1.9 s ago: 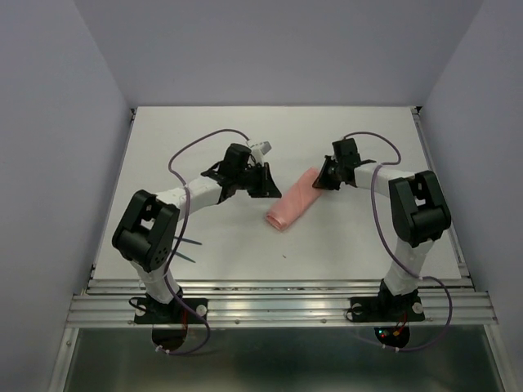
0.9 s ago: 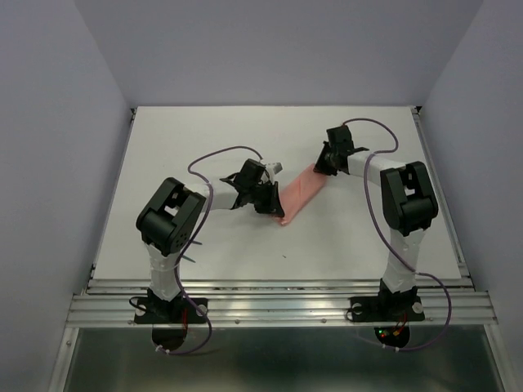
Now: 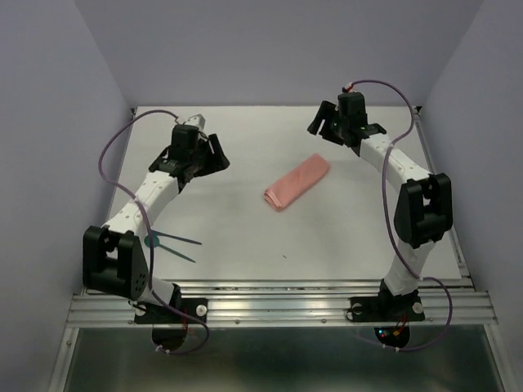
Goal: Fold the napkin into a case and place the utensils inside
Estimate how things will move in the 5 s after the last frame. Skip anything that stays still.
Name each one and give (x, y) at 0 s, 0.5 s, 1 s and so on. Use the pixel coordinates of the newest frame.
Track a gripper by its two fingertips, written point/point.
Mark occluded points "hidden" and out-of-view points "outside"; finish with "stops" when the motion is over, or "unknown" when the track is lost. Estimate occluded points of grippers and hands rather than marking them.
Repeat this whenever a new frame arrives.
dark blue knife: (177, 238) (177, 238) (177, 236) (176, 228) (177, 222) (179, 219) (183, 216) (197, 206) (209, 198) (216, 197) (219, 196)
robot's left gripper: (214, 169)/(229, 164) (184, 225)/(199, 211) (186, 243)/(199, 226) (188, 238)/(201, 223) (193, 185)/(208, 176) (177, 204)/(199, 199) (185, 210)/(199, 209) (193, 196)/(193, 196) (213, 174)/(219, 173) (212, 186)/(224, 185) (218, 192)/(218, 192)
robot's right gripper: (310, 129)/(325, 135) (316, 166)/(333, 172) (312, 170)/(329, 176) (311, 173)/(331, 179) (316, 178)/(337, 184) (317, 181)/(339, 188) stops

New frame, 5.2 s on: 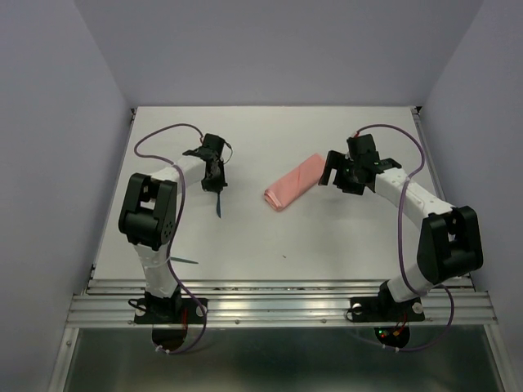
dark blue knife: (219, 196) (220, 195) (220, 195) (219, 194) (218, 192) (217, 191) (217, 191) (219, 192) (221, 191) (230, 188) (249, 185)
robot's left gripper: (220, 191)/(220, 191) (245, 164)/(245, 164) (204, 199)/(227, 198) (213, 197)/(223, 196) (220, 192)/(220, 192) (218, 187)/(218, 187) (215, 180)/(225, 180) (218, 184)/(221, 184) (221, 183)/(221, 183) (233, 178)/(233, 178) (261, 172)/(261, 172)
robot's right gripper: (319, 183)/(340, 190) (319, 184)/(341, 191) (324, 184)/(346, 189) (335, 180)/(355, 185) (334, 181)/(354, 186) (334, 181)/(353, 186) (332, 181)/(352, 187) stops

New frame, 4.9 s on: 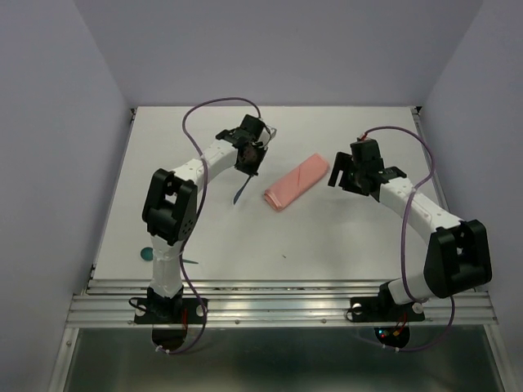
pink folded napkin: (297, 182) (297, 182) (297, 182) (297, 182) (295, 183) (291, 186) (287, 188) (284, 190) stops
dark blue knife: (246, 185) (260, 187) (275, 189) (276, 190) (277, 191) (279, 189) (280, 187) stops
robot's left gripper: (253, 174)/(253, 174) (278, 176)/(278, 176) (282, 183)/(282, 183) (281, 190)/(281, 190) (283, 188)/(283, 188) (285, 186)/(285, 186) (289, 180)/(289, 180) (287, 180)/(289, 181) (280, 177)/(287, 181) (273, 186)/(278, 189) (273, 189)/(274, 190)
robot's right gripper: (331, 181)/(351, 187) (335, 162)/(346, 166) (332, 158)/(334, 159) (322, 157)/(324, 158) (315, 158)/(318, 159) (313, 161)/(315, 161) (307, 165)/(309, 166) stops

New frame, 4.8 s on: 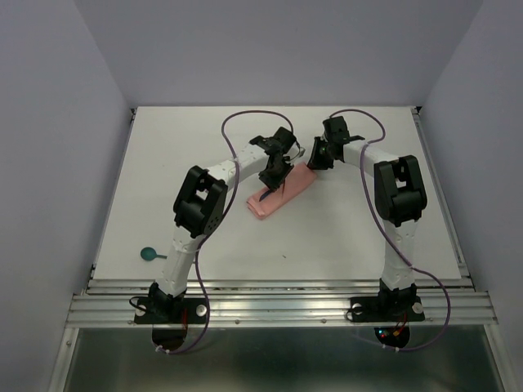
robot's left gripper: (272, 188)/(276, 191) (273, 188)/(274, 188) (280, 182)/(281, 182) (276, 180)/(281, 185) (271, 172)/(280, 179) (233, 169)/(233, 169) (243, 186)/(243, 186) (251, 202)/(251, 202) (253, 203)/(253, 203) (255, 204)/(255, 204) (259, 205)/(259, 205)
robot's right gripper: (306, 168)/(309, 168) (306, 168)/(309, 168) (306, 168)/(308, 168) (306, 168)/(309, 168) (314, 168)/(322, 170) (316, 172)/(316, 173) (274, 187)/(274, 187) (277, 192)/(277, 192) (282, 196)/(282, 196) stops

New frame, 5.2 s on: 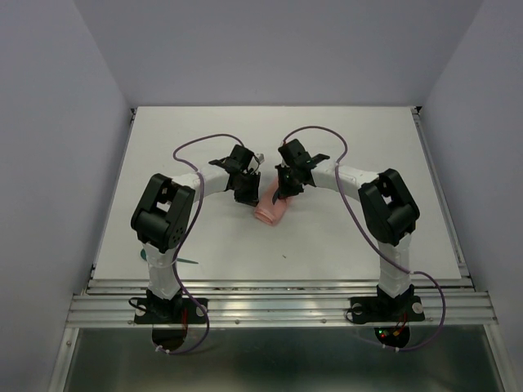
teal spoon: (168, 257) (168, 257) (168, 257) (168, 257) (168, 257) (168, 257) (168, 257) (168, 257) (168, 257) (168, 257) (184, 247)
robot's left gripper: (259, 206)/(259, 206) (260, 206)/(260, 206) (260, 206)/(260, 206) (257, 206)/(258, 206) (228, 197)/(236, 197) (185, 236)/(197, 225) (188, 249)/(200, 230) (179, 198)/(193, 180) (124, 177)/(138, 157) (123, 191)/(138, 172) (126, 192)/(140, 173)
robot's right gripper: (278, 197)/(278, 197) (277, 197)/(277, 197) (275, 194)/(275, 194) (276, 196)/(276, 196) (276, 186)/(280, 186) (277, 189)/(286, 188) (275, 191)/(285, 190) (246, 212)/(255, 207) (202, 257)/(210, 244) (183, 266)/(190, 252) (191, 252)/(191, 252)

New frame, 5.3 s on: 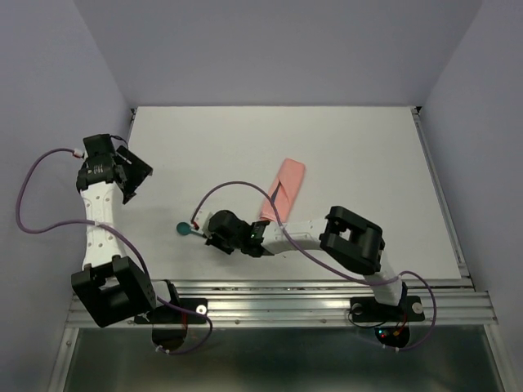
teal spoon: (203, 235) (211, 230) (213, 227) (213, 221) (212, 219) (212, 219) (217, 226) (217, 226) (217, 226) (212, 219) (208, 216)
robot's left gripper: (135, 192)/(150, 174) (180, 197)/(193, 185) (194, 199)/(194, 199) (193, 213)/(193, 213) (194, 208)/(194, 208) (194, 214)/(194, 214) (213, 224)/(213, 224) (209, 210)/(209, 210) (175, 180)/(175, 180) (168, 179)/(168, 179) (166, 182)/(166, 182)
robot's right gripper: (218, 239)/(218, 239) (225, 239)/(231, 226) (225, 242)/(225, 242) (230, 224)/(230, 224) (232, 207)/(232, 207) (253, 188)/(253, 188) (272, 185)/(272, 185) (255, 201)/(264, 199) (220, 234)/(234, 227) (206, 215)/(222, 209) (212, 204)/(212, 204)

